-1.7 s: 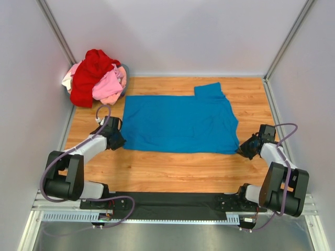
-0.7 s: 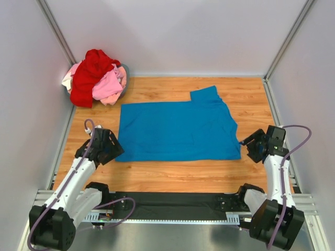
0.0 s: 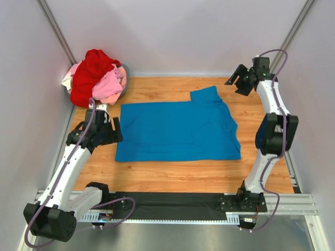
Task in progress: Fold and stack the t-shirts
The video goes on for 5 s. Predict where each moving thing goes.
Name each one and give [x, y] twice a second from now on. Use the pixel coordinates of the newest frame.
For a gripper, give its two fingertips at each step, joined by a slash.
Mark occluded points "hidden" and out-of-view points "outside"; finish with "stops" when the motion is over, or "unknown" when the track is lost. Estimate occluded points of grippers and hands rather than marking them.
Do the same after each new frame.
blue t-shirt: [180, 129] [180, 129] [180, 129] [181, 129] [189, 126] stops
robot's left gripper: [107, 140]/[122, 137] [110, 141]/[124, 139] [109, 141]/[124, 139] [117, 111]/[129, 108] [127, 98]/[137, 95] [139, 92]/[147, 89] [141, 91]/[148, 89] [138, 94]/[145, 92] [140, 94]/[140, 93] [138, 93]/[147, 90] [142, 93]/[145, 92]
robot's right gripper: [227, 84]/[236, 91] [212, 82]/[221, 88] [211, 89]/[211, 90] [220, 89]/[220, 89] [236, 89]/[236, 89] [235, 90]/[235, 90] [234, 90]/[234, 90] [233, 92]/[233, 92] stops

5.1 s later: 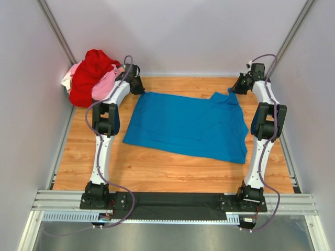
blue t-shirt: [189, 126] [189, 126] [189, 126] [188, 128] [187, 130] [187, 132] stops
robot's left gripper: [143, 93]/[144, 93] [145, 93]/[145, 93] [145, 92]/[145, 92] [140, 97]/[140, 97] [137, 98]/[137, 98] [136, 102]/[136, 102] [123, 109]/[136, 107] [141, 97]/[152, 97] [141, 103]/[150, 104] [138, 109]/[147, 110] [142, 110]/[142, 110]
robot's right gripper: [231, 91]/[231, 91] [230, 92]/[230, 92] [229, 96]/[229, 96] [231, 105]/[231, 105] [234, 112]/[234, 112] [238, 115]/[238, 115] [238, 125]/[249, 133] [229, 126]/[238, 132] [222, 127]/[230, 133] stops

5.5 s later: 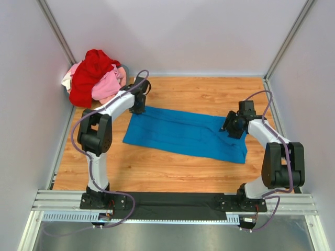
blue t-shirt: [187, 133] [187, 133] [187, 133] [187, 133] [186, 137] [186, 137] [187, 141] [192, 141] [192, 140] [184, 136] [181, 137]
robot's left gripper: [138, 114]/[138, 114] [150, 107]/[151, 107] [144, 124]/[144, 124] [138, 132]/[138, 132] [162, 108]/[162, 108] [161, 116]/[161, 116] [141, 138]/[141, 138] [134, 136]/[136, 136] [152, 129]/[154, 129] [152, 142]/[154, 142] [161, 170]/[164, 170]
robot's right gripper: [220, 131]/[228, 135] [213, 123]/[215, 123] [183, 116]/[183, 116] [181, 123]/[181, 123] [179, 132]/[179, 132] [179, 132]/[179, 132] [180, 132]/[180, 132] [195, 134]/[200, 134] [218, 141]/[225, 143] [204, 113]/[209, 114] [178, 104]/[184, 105]

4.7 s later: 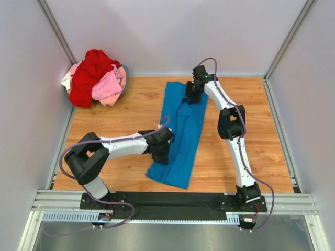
robot's left gripper: [164, 163]/[167, 163] [159, 160]/[165, 161] [154, 157]/[155, 157] [154, 168]/[154, 168] [140, 163]/[140, 163] [130, 166]/[130, 166] [126, 163]/[126, 163] [126, 163]/[126, 163] [129, 166]/[129, 166] [141, 176]/[147, 177] [156, 183]/[162, 183]
robot's right gripper: [185, 103]/[190, 104] [181, 104]/[187, 105] [188, 102]/[192, 103] [176, 159]/[176, 159] [164, 171]/[169, 168] [155, 181]/[160, 176] [160, 182]/[163, 180] [168, 178]/[168, 178] [178, 186]/[188, 181] [192, 170]/[203, 169] [201, 185]/[212, 186]

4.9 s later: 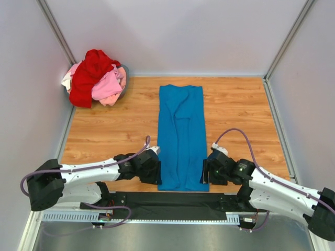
blue t-shirt: [182, 139] [182, 139] [182, 140] [182, 137] [182, 128] [182, 122] stops
robot's left gripper: [155, 182]/[161, 183] [159, 186]/[162, 186] [159, 187]/[159, 187] [160, 181]/[160, 181] [161, 154]/[161, 154] [162, 133]/[162, 133] [162, 127]/[162, 127] [153, 120]/[160, 120] [149, 110]/[159, 109] [151, 148]/[160, 148] [150, 153]/[159, 153]
robot's right gripper: [201, 182]/[212, 182] [199, 187]/[207, 188] [204, 190]/[204, 190] [207, 184]/[207, 184] [208, 154]/[208, 154] [205, 131]/[205, 131] [202, 126]/[202, 126] [198, 115]/[207, 116] [203, 116]/[212, 118] [203, 149]/[212, 151] [203, 148]/[210, 150]

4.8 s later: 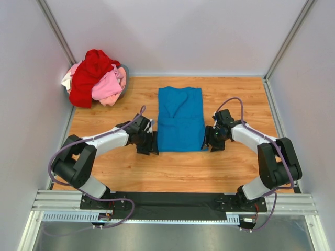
blue t-shirt: [181, 120] [181, 120] [181, 120] [181, 120] [181, 120] [181, 128] [180, 127] [180, 122] [180, 118] stops
robot's left gripper: [150, 154]/[159, 154] [150, 152]/[159, 151] [154, 150]/[161, 149] [157, 150]/[162, 150] [161, 151]/[161, 151] [159, 157]/[159, 157] [156, 156]/[156, 156] [157, 130]/[157, 130] [153, 101]/[166, 97] [146, 108]/[160, 105] [127, 132]/[144, 131]
robot's right gripper: [202, 148]/[210, 150] [203, 149]/[210, 150] [203, 149]/[209, 150] [203, 149]/[208, 150] [205, 151]/[205, 151] [207, 156]/[207, 156] [207, 151]/[207, 151] [206, 125]/[206, 125] [195, 91]/[209, 97] [200, 111]/[211, 117] [196, 115]/[198, 117]

